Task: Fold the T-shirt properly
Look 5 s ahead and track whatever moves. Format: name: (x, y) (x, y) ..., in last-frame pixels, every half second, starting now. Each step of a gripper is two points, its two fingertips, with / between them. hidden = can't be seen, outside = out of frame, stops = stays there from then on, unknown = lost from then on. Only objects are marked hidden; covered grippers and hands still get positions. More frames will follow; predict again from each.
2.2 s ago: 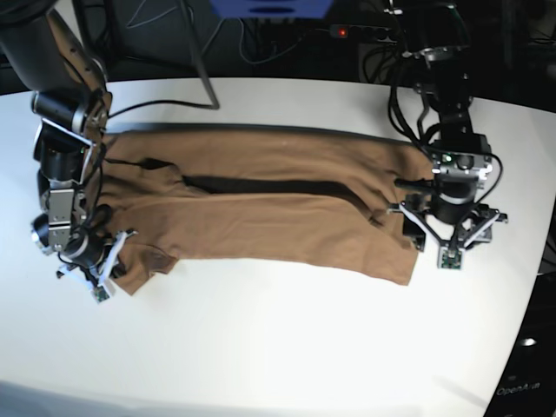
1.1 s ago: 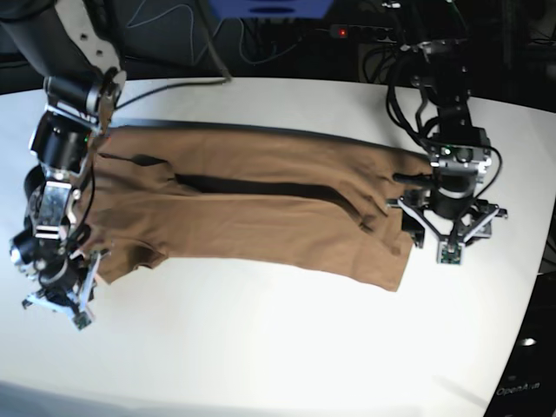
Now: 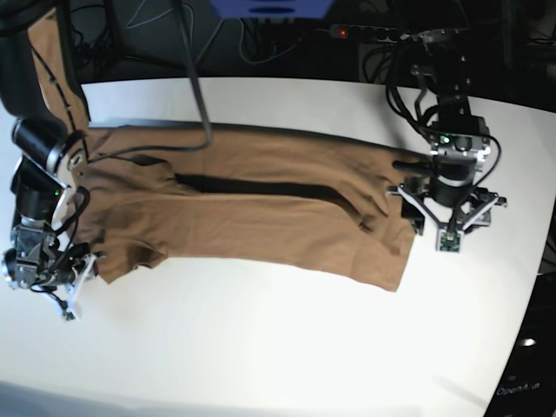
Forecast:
robot's left gripper: (456, 234)/(422, 229) (456, 229)/(422, 224) (451, 228)/(417, 224) (442, 263)/(408, 260) (420, 277)/(388, 275) (455, 269)/(424, 273) (448, 271)/(403, 275) (424, 264)/(381, 267) (412, 274)/(370, 278) (399, 274)/(390, 275) (390, 271)/(388, 272)
robot's right gripper: (92, 272)/(73, 276) (101, 262)/(81, 266) (103, 264)/(101, 264) (103, 263)/(102, 263) stops

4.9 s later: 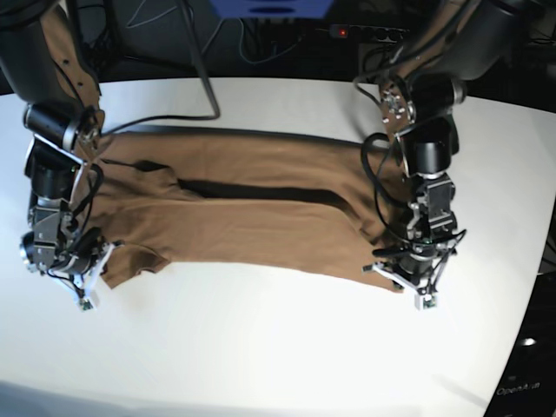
brown T-shirt: (248, 204) (246, 203) (248, 201) (250, 199) (250, 191) (247, 178) (243, 170) (239, 163) (237, 162) stops
robot's left gripper: (395, 274)/(392, 274) (390, 263)/(388, 264) (388, 272)/(385, 272) (405, 257)/(402, 257) (413, 242)/(410, 242) (418, 234)/(414, 234) (417, 214)/(413, 214) (435, 195)/(431, 195) (427, 177)/(424, 177) (438, 188)/(421, 188) (450, 187)/(410, 186)
robot's right gripper: (106, 261)/(105, 262) (104, 258)/(102, 259) (103, 255)/(102, 256) (93, 244)/(92, 245) (91, 222)/(89, 223) (74, 197)/(73, 198) (69, 179)/(68, 180) (72, 162)/(70, 163) (87, 144)/(85, 145) (92, 142)/(83, 147) (71, 144)/(49, 156)

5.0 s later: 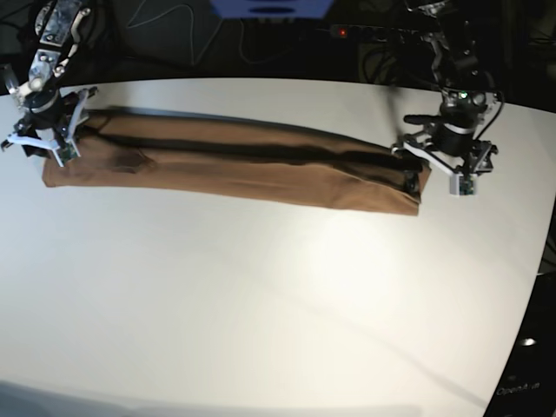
robot's left gripper: (450, 187)/(410, 186) (452, 186)/(412, 185) (459, 193)/(417, 191) (465, 200)/(422, 198) (466, 195)/(424, 192) (444, 198)/(404, 184) (460, 194)/(412, 182) (441, 184)/(397, 175) (426, 193)/(382, 185) (401, 194)/(396, 194) (409, 184)/(405, 183)
robot's right gripper: (71, 144)/(49, 156) (42, 159)/(34, 162) (69, 169)/(68, 169) (73, 179)/(73, 179) (81, 178)/(81, 179) stops

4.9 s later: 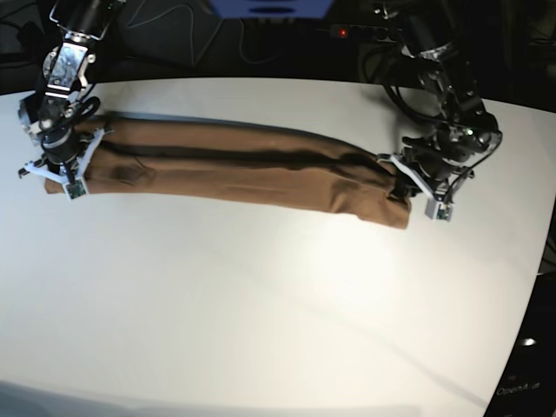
brown T-shirt: (232, 168) (233, 175) (213, 173) (200, 174) (190, 173) (183, 169) (176, 168) (175, 168) (177, 172) stops
robot's left gripper: (404, 188)/(400, 187) (408, 207)/(404, 206) (352, 211)/(348, 209) (284, 207)/(280, 204) (234, 181)/(231, 177) (216, 171)/(213, 168) (206, 158)/(203, 155) (203, 153)/(200, 150) (205, 164)/(175, 137) (202, 193)/(171, 164) (235, 193)/(234, 192)

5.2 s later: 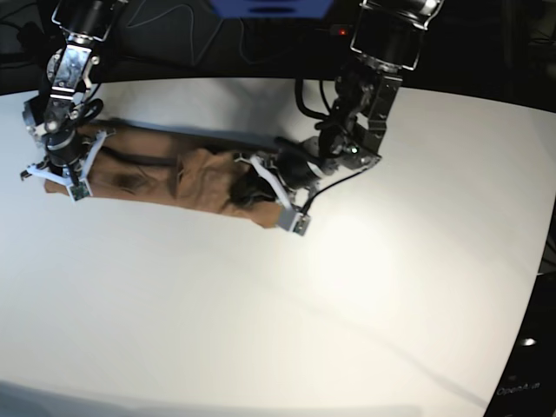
brown T-shirt: (175, 175) (175, 175) (175, 175) (176, 174) (177, 173) (177, 173) (177, 173) (177, 173) (178, 173) (180, 176) (191, 186)
robot's left gripper: (236, 195)/(235, 195) (244, 190)/(243, 190) (245, 186)/(244, 186) (257, 177)/(256, 176) (265, 175)/(264, 175) stops
robot's right gripper: (86, 177)/(86, 177) (85, 177)/(84, 178) (63, 198)/(63, 198) (44, 197)/(43, 197) (24, 200)/(23, 200) (44, 176)/(29, 172) (58, 179)/(29, 168) (73, 169)/(45, 157) (78, 167)/(64, 161) (69, 178)/(66, 177) (105, 200)/(100, 200)

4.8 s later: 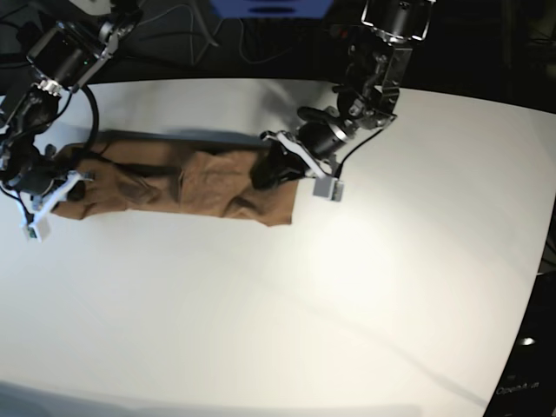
brown T-shirt: (181, 182) (203, 190) (217, 194) (224, 196) (226, 195) (228, 194) (254, 186) (273, 183) (282, 185) (292, 187) (295, 187)
robot's left gripper: (268, 175)/(267, 175) (267, 175)/(266, 175) (276, 179)/(275, 179) (279, 182)/(278, 181) (280, 203)/(278, 202) (345, 176)/(344, 175) (361, 165)/(360, 165) (347, 189)/(346, 189) (337, 197)/(336, 197) (338, 188)/(337, 188) (338, 187)/(337, 187)
robot's right gripper: (82, 193)/(78, 193) (146, 220)/(141, 221) (186, 217)/(181, 219) (203, 224)/(198, 225) (200, 222)/(195, 223) (197, 237)/(191, 238) (251, 198)/(247, 200) (292, 192)/(288, 194) (319, 174)/(315, 177) (339, 183)/(335, 187) (356, 178)/(340, 190)

